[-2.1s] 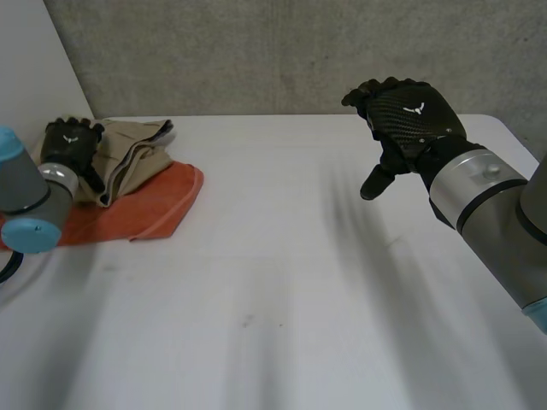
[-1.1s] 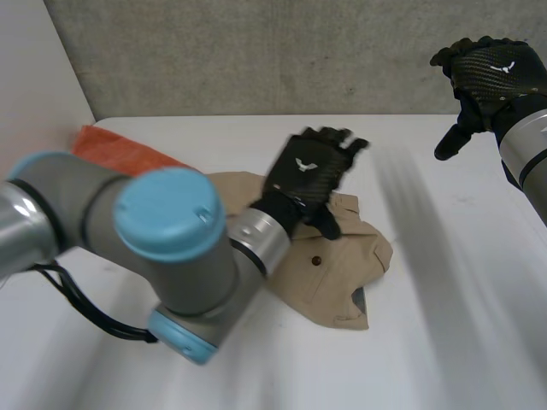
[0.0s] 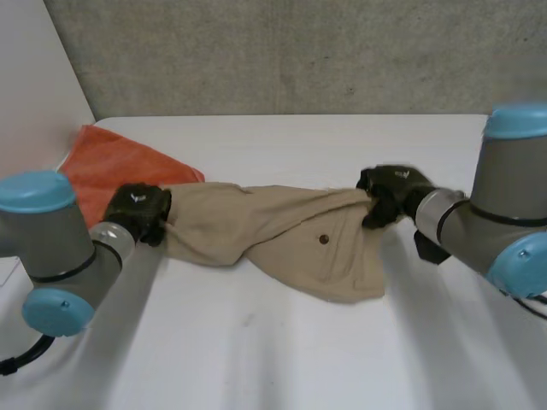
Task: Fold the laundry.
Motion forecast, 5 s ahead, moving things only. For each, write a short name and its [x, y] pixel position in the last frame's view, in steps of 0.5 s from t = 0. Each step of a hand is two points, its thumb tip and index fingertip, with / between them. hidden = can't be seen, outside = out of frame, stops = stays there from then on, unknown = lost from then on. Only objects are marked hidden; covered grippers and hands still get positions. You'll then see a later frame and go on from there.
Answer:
khaki shorts: [278, 235] [288, 213] [299, 191] [305, 235] [305, 271] [305, 274] [301, 220] [294, 129] [286, 38] [283, 104] [280, 171]
left robot hand: [159, 237]/[167, 218] [165, 179]/[171, 159] [171, 121]/[176, 100] [177, 218]/[200, 161] [177, 261]/[203, 190] [187, 248]/[200, 208] [181, 196]/[189, 179] [158, 98]/[165, 89] [135, 0]/[141, 0] [160, 113]/[170, 96] [186, 227]/[199, 191]
right robot hand: [368, 223]/[362, 192] [389, 199]/[377, 168] [410, 175]/[392, 145] [443, 243]/[393, 192] [410, 255]/[363, 191] [370, 232]/[349, 195] [387, 180]/[372, 166] [422, 90]/[406, 83] [457, 0]/[440, 0] [421, 83]/[407, 75] [384, 167]/[374, 150]

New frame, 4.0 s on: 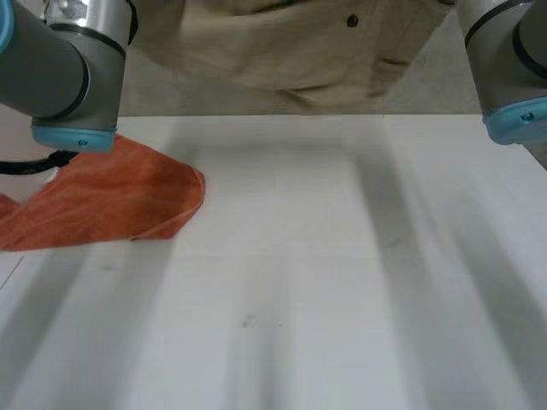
khaki shorts: [286, 38] [283, 104] [280, 171] [281, 214] [288, 225] [296, 235] [299, 235] [302, 267] [310, 261] [312, 243] [311, 242]
left robot hand: [135, 0]/[141, 0] [160, 113]/[170, 96] [186, 227]/[199, 191] [199, 292]/[214, 249] [194, 284]/[210, 249] [190, 276]/[205, 249] [189, 278]/[203, 256] [188, 311]/[213, 286] [224, 240]/[246, 215] [252, 185]/[267, 155] [238, 207]/[267, 140]
right robot hand: [457, 0]/[440, 0] [421, 83]/[407, 75] [384, 167]/[374, 150] [366, 235]/[356, 206] [376, 279]/[361, 235] [386, 324]/[366, 264] [391, 312]/[376, 271] [428, 309]/[407, 281] [443, 262]/[424, 235] [432, 215]/[421, 183] [432, 240]/[417, 178]

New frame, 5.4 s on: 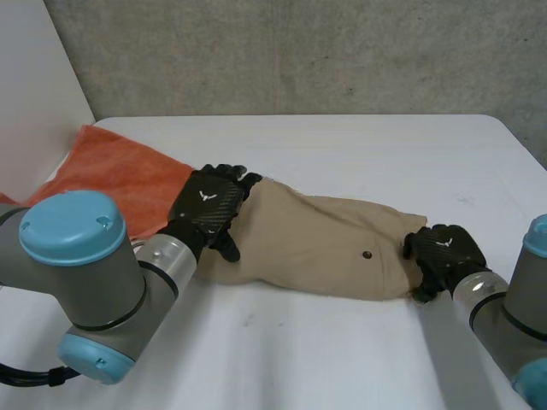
khaki shorts: [309, 242] [372, 246] [308, 243] [306, 259] [303, 265] [303, 265] [299, 262] [297, 237] [474, 165] [488, 171] [503, 178]
left robot hand: [233, 257]/[257, 178] [221, 248]/[245, 166] [211, 229]/[232, 145] [279, 248]/[300, 173] [264, 287]/[280, 222] [270, 241]/[325, 149] [270, 255]/[330, 164] [269, 255]/[329, 167] [270, 261]/[328, 174] [259, 241]/[313, 154] [249, 222]/[297, 133]
right robot hand: [418, 296]/[408, 255] [511, 234]/[495, 205] [241, 266]/[228, 248] [362, 242]/[345, 171] [359, 277]/[338, 215] [399, 284]/[397, 209] [352, 306]/[348, 232] [352, 225]/[346, 192] [515, 172]/[526, 149] [525, 138]/[527, 93] [536, 104]/[528, 36]

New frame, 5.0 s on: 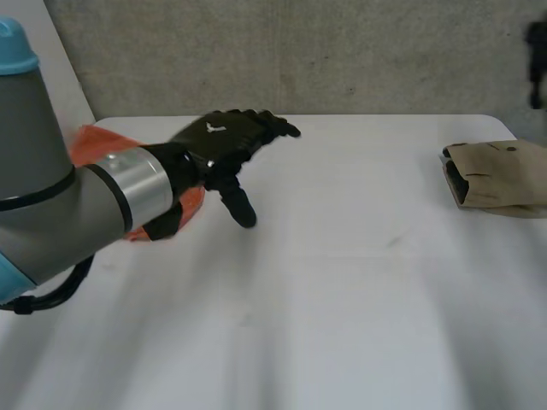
orange towel: [106, 195] [106, 195] [127, 195] [255, 255] [252, 255] [261, 253] [304, 252] [324, 252] [327, 253] [327, 252] [303, 244]
left robot hand: [249, 222]/[297, 133] [90, 214]/[114, 159] [171, 184]/[182, 158] [258, 229]/[289, 151] [186, 234]/[204, 196] [163, 227]/[176, 205] [178, 216]/[187, 194] [169, 250]/[193, 201] [141, 285]/[165, 249] [144, 243]/[157, 223] [137, 181]/[144, 165]
right robot hand: [536, 104]/[528, 36] [340, 271]/[298, 200] [387, 266]/[354, 192] [419, 237]/[391, 161] [372, 265]/[352, 220] [360, 253]/[343, 228] [381, 208]/[353, 175] [435, 220]/[407, 167] [473, 293]/[447, 240] [481, 263]/[463, 238] [490, 272]/[455, 204]

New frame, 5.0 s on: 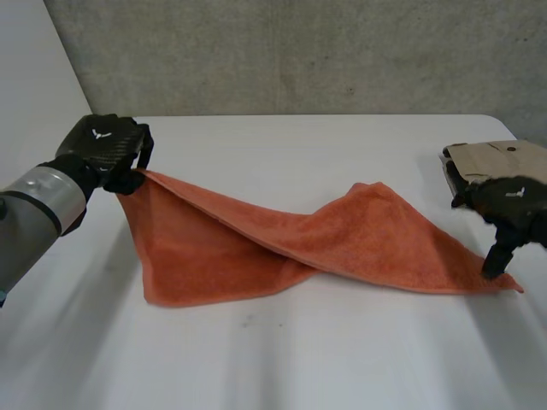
orange towel: [303, 244] [300, 240] [296, 235] [291, 210] [284, 172] [278, 134] [281, 218] [284, 229] [284, 207] [286, 215] [285, 215]
left robot hand: [137, 181]/[144, 165] [140, 180]/[147, 165] [143, 178]/[151, 164] [142, 167]/[149, 152] [138, 148]/[144, 131] [133, 130]/[139, 111] [97, 250]/[118, 226] [115, 199]/[126, 177] [133, 167]/[139, 146] [143, 184]/[153, 114] [163, 228]/[174, 158]
right robot hand: [490, 272]/[455, 204] [493, 250]/[467, 200] [497, 228]/[480, 196] [480, 198]/[466, 173] [448, 163]/[435, 138] [417, 128]/[403, 102] [465, 237]/[437, 209] [454, 222]/[435, 200] [431, 190]/[417, 168] [447, 189]/[434, 124] [449, 250]/[439, 228]

